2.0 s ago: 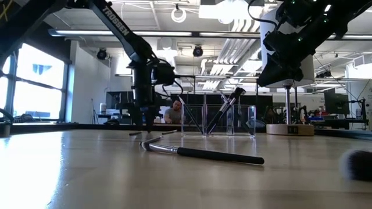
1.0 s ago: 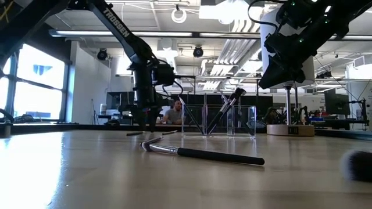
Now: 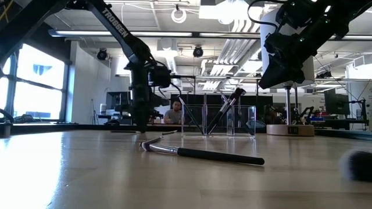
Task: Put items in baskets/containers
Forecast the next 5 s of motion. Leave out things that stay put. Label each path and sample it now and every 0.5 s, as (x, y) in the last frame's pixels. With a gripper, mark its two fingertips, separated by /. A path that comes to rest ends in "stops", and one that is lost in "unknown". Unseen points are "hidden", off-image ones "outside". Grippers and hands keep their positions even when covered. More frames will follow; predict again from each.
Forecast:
thin black makeup brush: (127, 132) (140, 104) (183, 48) (191, 74) (198, 99) (198, 113) stops
robot's left gripper: (142, 132)/(142, 132) (151, 95)/(151, 95) (183, 32)/(183, 32) (200, 55)/(200, 55) (202, 72)/(203, 71) (196, 64)/(201, 60) (174, 74)/(181, 72) (174, 109)/(180, 107) (172, 129)/(179, 127) (165, 132)/(169, 130) (157, 126)/(158, 126)
robot's right gripper: (259, 85)/(261, 87) (259, 83)/(261, 86) (270, 68)/(271, 72) (278, 53)/(278, 58) (277, 56)/(278, 61) (277, 57)/(278, 61) (277, 58)/(277, 62) stops

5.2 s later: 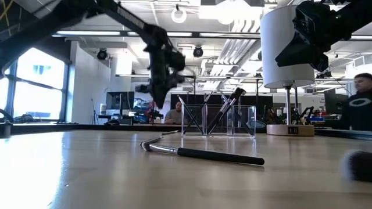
long black and silver makeup brush: (170, 132) (170, 132) (170, 132) (170, 132) (170, 132) (170, 132) (171, 133) (130, 136) (89, 139) (70, 142) (68, 142)
robot's left gripper: (159, 108)/(160, 108) (154, 93)/(154, 92) (154, 107)/(155, 107) (150, 124)/(155, 124) (152, 136)/(159, 135) (158, 137)/(167, 139) (151, 142)/(151, 142) (119, 148)/(120, 148) (48, 146)/(48, 146) (31, 144)/(33, 144) (89, 115)/(97, 115)

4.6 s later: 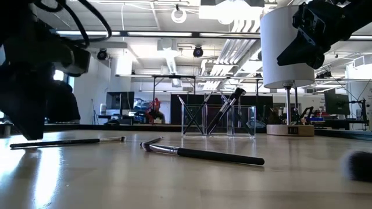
long black and silver makeup brush: (68, 142) (68, 142) (68, 142) (66, 142) (86, 130) (130, 111) (173, 97) (216, 83) (221, 103) (220, 109) (220, 109)
robot's left gripper: (31, 139)/(35, 139) (103, 116)/(110, 115) (126, 127)/(132, 124) (118, 144)/(123, 143) (125, 138)/(125, 138) (176, 71)/(176, 71) (208, 28)/(208, 28) (229, 57)/(229, 57) (227, 69)/(228, 68) (226, 37)/(229, 33) (188, 56)/(188, 56)
robot's right gripper: (278, 60)/(278, 63) (278, 60)/(278, 63) (278, 60)/(278, 63) (278, 60)/(278, 63) (278, 60)/(278, 63) (278, 60)/(278, 63) (277, 60)/(277, 63) (275, 58)/(276, 61) (275, 58)/(276, 61) (276, 57)/(277, 61) (266, 49)/(266, 49)

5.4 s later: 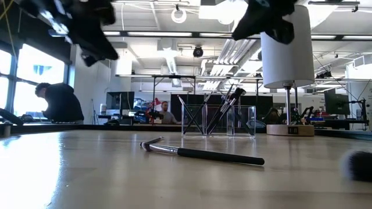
fluffy powder brush: (362, 165) (362, 165) (362, 165) (362, 165) hidden (264, 63) (244, 80) (241, 93) (241, 100) (242, 106) (242, 110)
robot's left gripper: (119, 58)/(119, 57) (91, 40)/(91, 40) (87, 41)/(87, 41) (87, 40)/(87, 40) (96, 36)/(96, 36) (119, 22)/(119, 22) (134, 40)/(135, 38) (146, 44)/(153, 39) (148, 63)/(155, 58) (147, 76)/(154, 71) (159, 108)/(172, 106)
robot's right gripper: (234, 37)/(234, 37) (281, 51)/(282, 52) (333, 95)/(338, 106) outside (291, 115)/(291, 115) (256, 48)/(256, 48) (243, 59)/(243, 59) (238, 68)/(238, 68) (239, 75)/(240, 75) (242, 67)/(245, 70) (265, 60)/(266, 63)

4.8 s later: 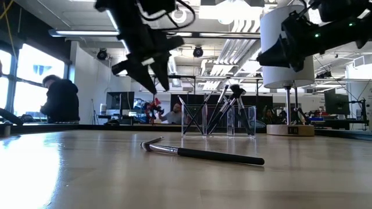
slim black makeup brush: (152, 141) (152, 141) (152, 141) (152, 140) (151, 138) (176, 110) (217, 70) (229, 53) (196, 82) (188, 106) (196, 111)
robot's left gripper: (156, 92)/(167, 89) (160, 130)/(175, 129) (157, 140)/(173, 140) (163, 140)/(165, 140) (164, 142)/(164, 142) (181, 99)/(181, 99) (239, 41)/(239, 41) (231, 32)/(231, 32) (201, 54)/(201, 54) (195, 79)/(195, 78) (209, 56)/(212, 50)
robot's right gripper: (256, 59)/(258, 62) (268, 58)/(268, 61) (268, 59)/(269, 62) (268, 59)/(269, 62) (271, 61)/(270, 64) (276, 68)/(275, 71) (277, 66)/(276, 69) (273, 68)/(273, 71) (270, 67)/(271, 69) (269, 64)/(270, 67) (269, 62)/(270, 66)

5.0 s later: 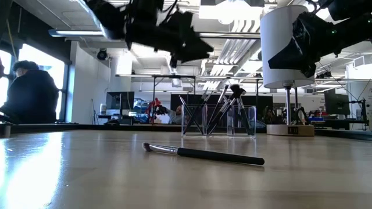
black and silver eyeshadow brush: (203, 154) (203, 154) (203, 154) (203, 154) (203, 154) (203, 154) (203, 154) (205, 155) (210, 155) (215, 156) (215, 156)
robot's left gripper: (209, 56)/(212, 50) (200, 34)/(203, 32) (203, 27)/(203, 27) (216, 31)/(216, 31) (221, 41)/(221, 41) (199, 62)/(199, 62) (167, 110)/(167, 110) (151, 133)/(152, 133) (143, 141)/(155, 139) (167, 134)/(177, 131) (172, 136)/(182, 133)
robot's right gripper: (269, 62)/(270, 66) (274, 66)/(273, 69) (285, 84)/(283, 85) (283, 70)/(283, 71) (298, 49)/(298, 49) (294, 61)/(294, 61) (290, 65)/(290, 65) stops

